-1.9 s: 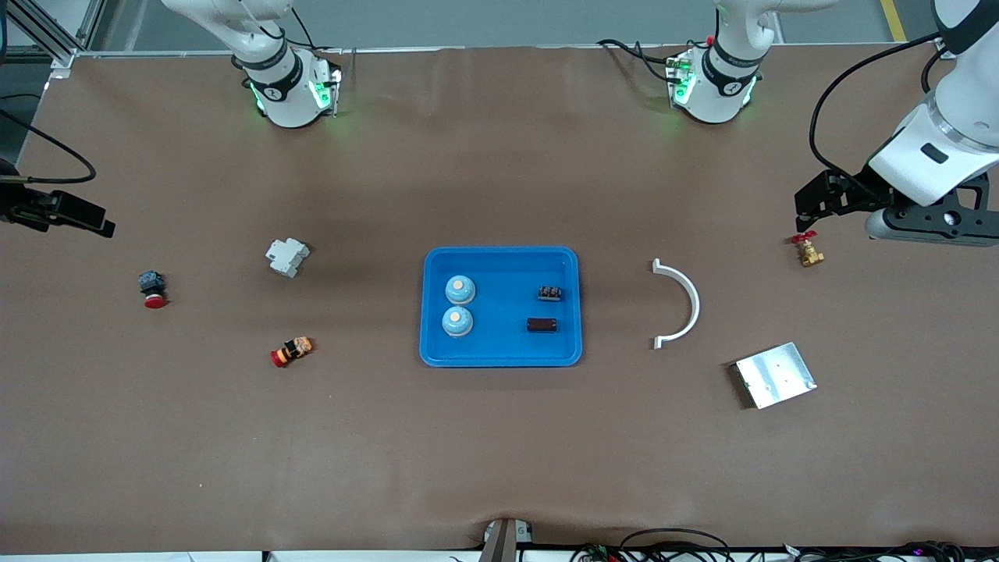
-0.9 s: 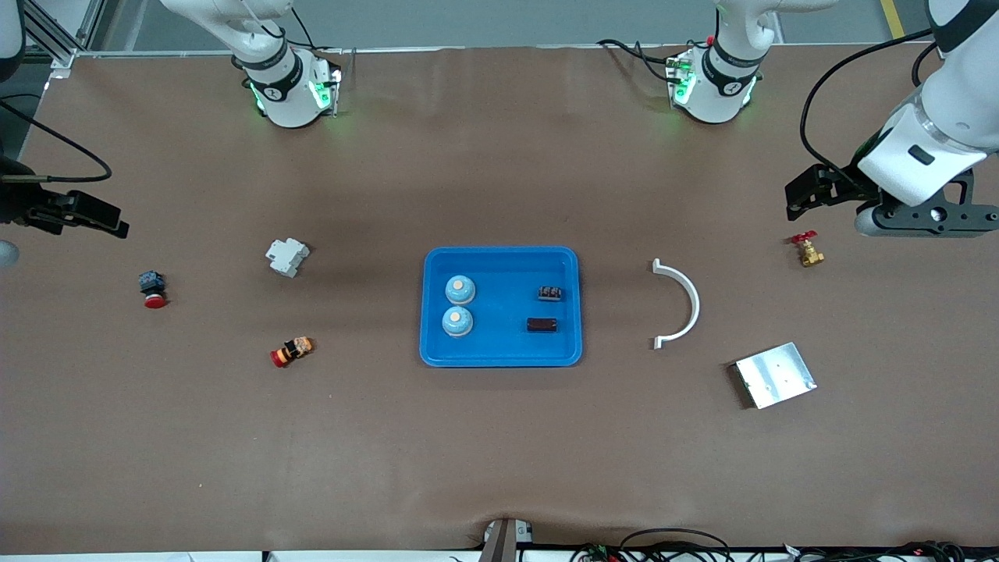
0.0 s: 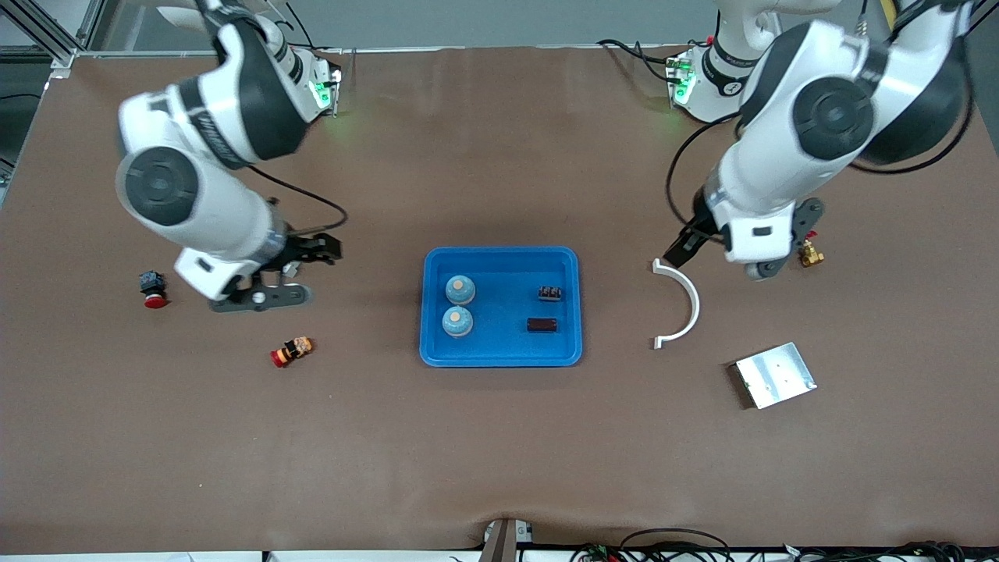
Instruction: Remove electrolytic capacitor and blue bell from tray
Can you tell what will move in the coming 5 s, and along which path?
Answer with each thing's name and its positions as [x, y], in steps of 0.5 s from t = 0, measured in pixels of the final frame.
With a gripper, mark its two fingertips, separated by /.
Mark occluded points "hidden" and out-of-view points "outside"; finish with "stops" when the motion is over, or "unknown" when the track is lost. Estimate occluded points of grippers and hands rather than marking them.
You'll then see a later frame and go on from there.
blue bell: [459, 289] [459, 289] [459, 289] [459, 289] [459, 289] [459, 289] [459, 289] [459, 289] [427, 291] [323, 295] [239, 295]
robot's left gripper: [674, 254]/[707, 214] [622, 294]/[641, 248] [589, 319]/[595, 273] [571, 334]/[573, 290] [558, 341]/[560, 300] [548, 343]/[551, 302] [544, 346]/[547, 307] [540, 344]/[542, 307] [539, 335]/[541, 322] [538, 318]/[543, 305] [535, 311]/[548, 302]
robot's right gripper: [271, 264]/[325, 258] [352, 263]/[401, 270] [407, 268]/[449, 279] [438, 275]/[476, 288] [443, 277]/[480, 289] [444, 279]/[481, 291] [449, 282]/[479, 292] [452, 284]/[477, 292] [427, 279]/[454, 289] [315, 286]/[346, 291] [209, 295]/[238, 293]

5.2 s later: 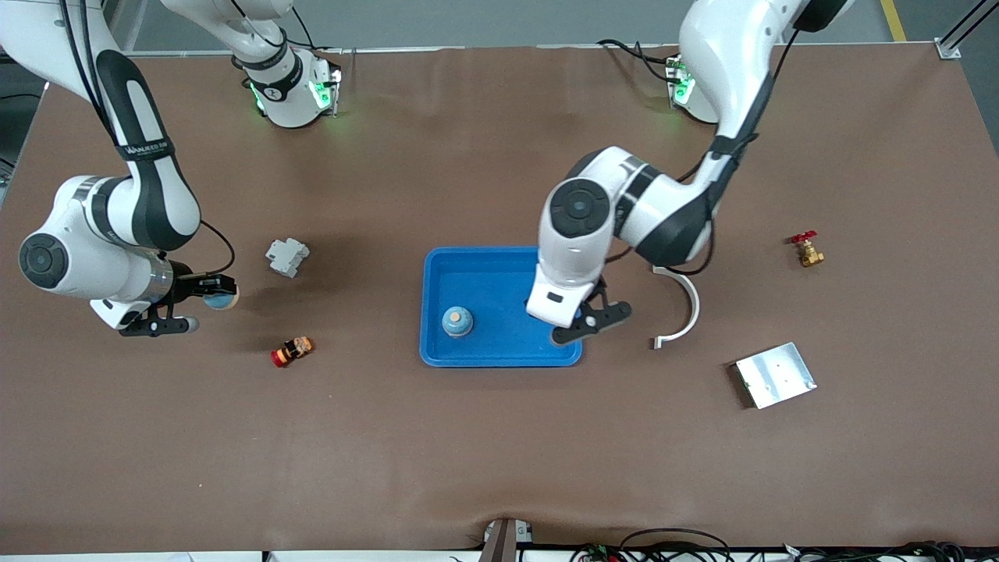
robot's left gripper: [554, 317]/[569, 311] [591, 319]/[608, 317] [633, 310]/[649, 311] [634, 293]/[648, 295] [651, 298]/[666, 300] [655, 298]/[668, 301] [654, 300]/[668, 303] [656, 301]/[669, 304] [648, 303]/[683, 306] [646, 308]/[687, 306] [621, 308]/[658, 292]
robot's right gripper: [205, 292]/[232, 290] [194, 288]/[221, 286] [205, 287]/[231, 284] [182, 290]/[222, 286] [219, 311]/[261, 309] [327, 299]/[372, 305] [407, 300]/[447, 315] [426, 300]/[463, 319] [430, 304]/[466, 323] [438, 307]/[473, 325] [440, 309]/[475, 327]

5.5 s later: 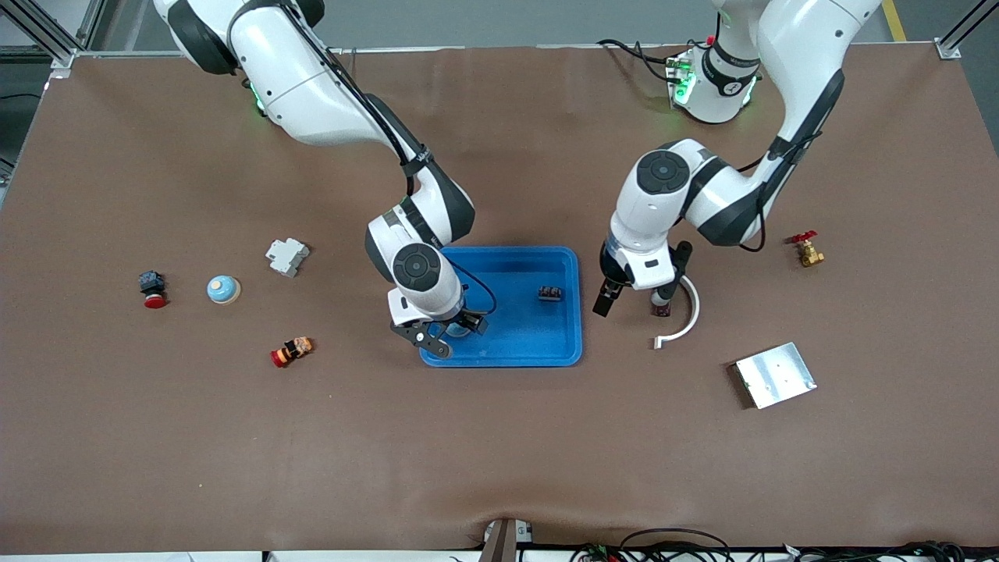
blue bell: [457, 322] [457, 322] [455, 324] [417, 333] [314, 340] [258, 340] [247, 342] [256, 339] stops
robot's left gripper: [601, 313]/[618, 279] [583, 312]/[587, 273] [568, 319]/[566, 280] [550, 313]/[551, 275] [550, 317]/[554, 281] [548, 318]/[552, 282] [546, 319]/[551, 282] [547, 321]/[550, 284] [547, 321]/[550, 285] [541, 308]/[543, 294] [534, 309]/[538, 296]
robot's right gripper: [440, 309]/[475, 327] [442, 308]/[476, 326] [449, 315]/[473, 327] [413, 324]/[439, 334] [299, 335]/[327, 340] [236, 337]/[263, 336] [237, 340]/[263, 337] [239, 337]/[266, 334] [226, 336]/[264, 332] [176, 312]/[220, 310] [82, 262]/[136, 260]

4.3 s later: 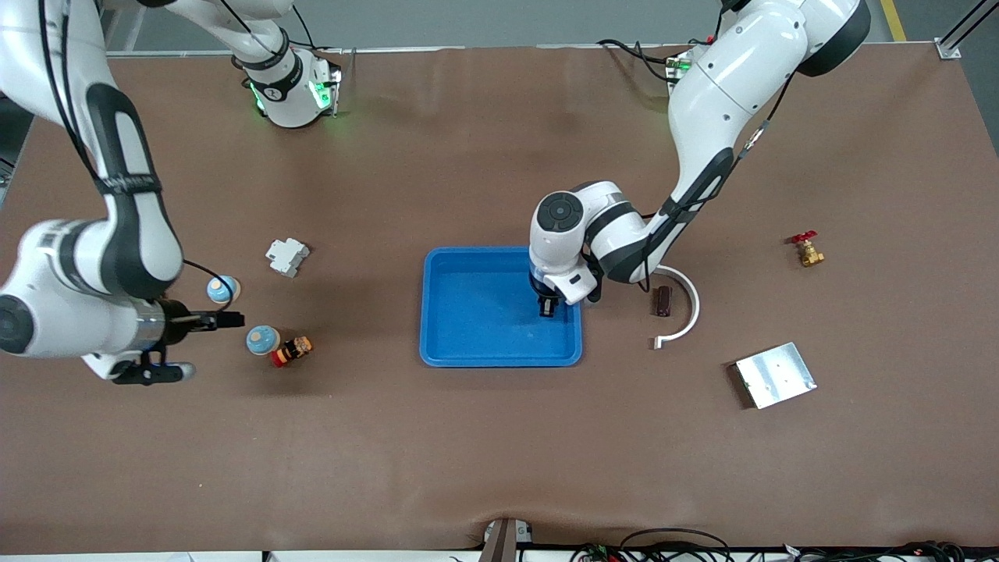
small black electrolytic capacitor: hidden hidden hidden hidden hidden hidden hidden [799, 337] [758, 319] [741, 310] [716, 303]
robot's left gripper: [545, 313]/[547, 293] [537, 307]/[539, 294] [524, 302]/[532, 290] [542, 313]/[556, 305] [553, 314]/[568, 309] [632, 336]/[650, 333] [746, 333]/[765, 334] [791, 332]/[809, 334] [743, 315]/[759, 317] [731, 307]/[747, 309] [702, 300]/[718, 301]
robot's right gripper: [200, 323]/[242, 321] [110, 279]/[161, 277] [46, 251]/[108, 250] [37, 245]/[102, 245] [47, 231]/[112, 234] [30, 221]/[95, 226] [44, 226]/[106, 230] [44, 227]/[108, 231] [41, 230]/[105, 234] [34, 235]/[98, 239] [38, 239]/[101, 242]

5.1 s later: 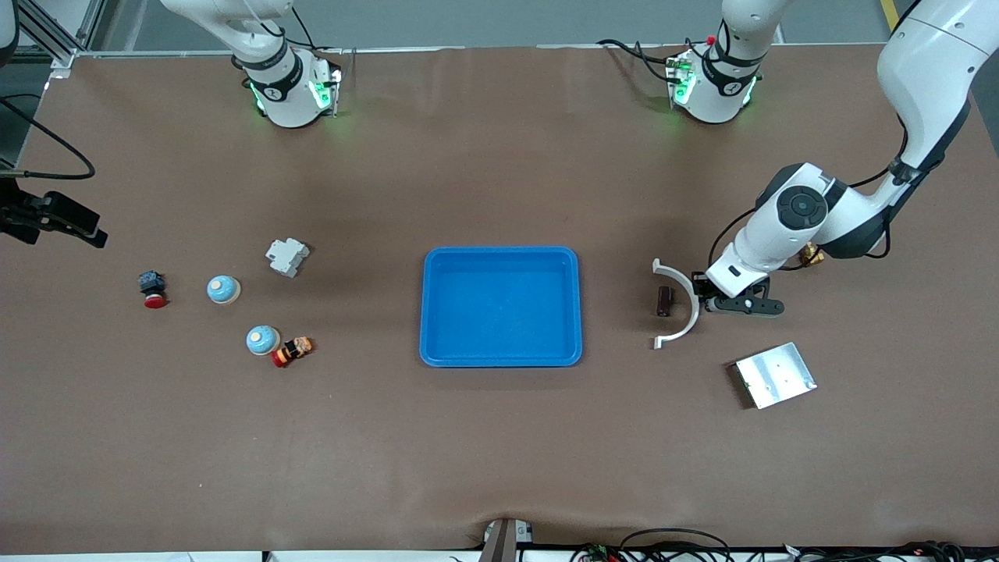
small black electrolytic capacitor: [710, 301] [726, 304] hidden hidden hidden hidden hidden hidden hidden hidden [732, 304]
robot's left gripper: [702, 299]/[717, 301] [718, 303]/[733, 304] [716, 304]/[733, 305] [712, 306]/[753, 308] [720, 313]/[761, 315] [718, 318]/[760, 320] [705, 324]/[748, 325] [700, 328]/[746, 328] [718, 333]/[767, 331] [745, 330]/[798, 332] [760, 324]/[816, 325]

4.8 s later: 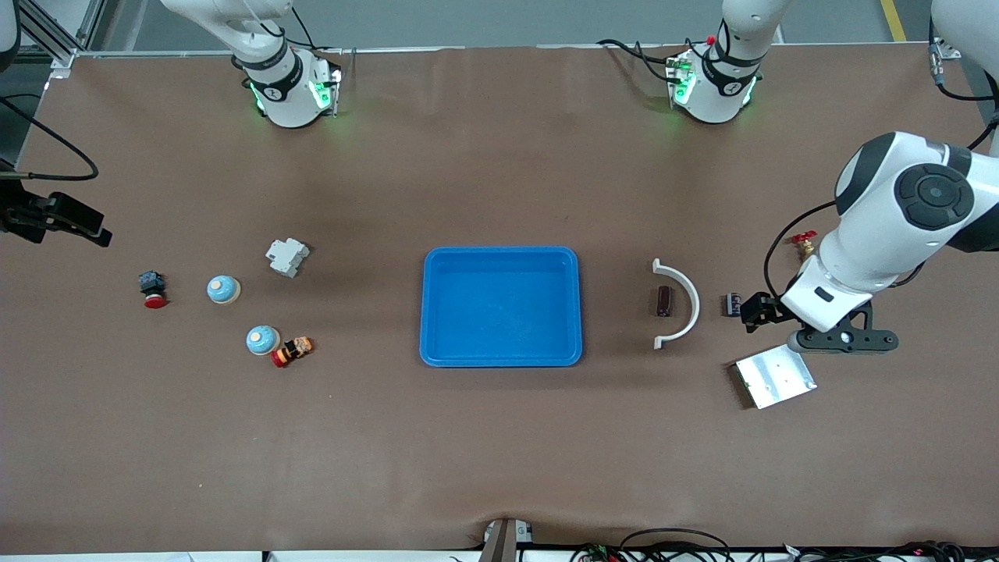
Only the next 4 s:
robot's left gripper: [751, 329]/[805, 330] [766, 312]/[825, 314] [772, 310]/[833, 313] [813, 277]/[879, 285] [813, 252]/[881, 263] [818, 225]/[886, 236] [825, 224]/[896, 231] [834, 232]/[904, 238] [834, 235]/[905, 241]

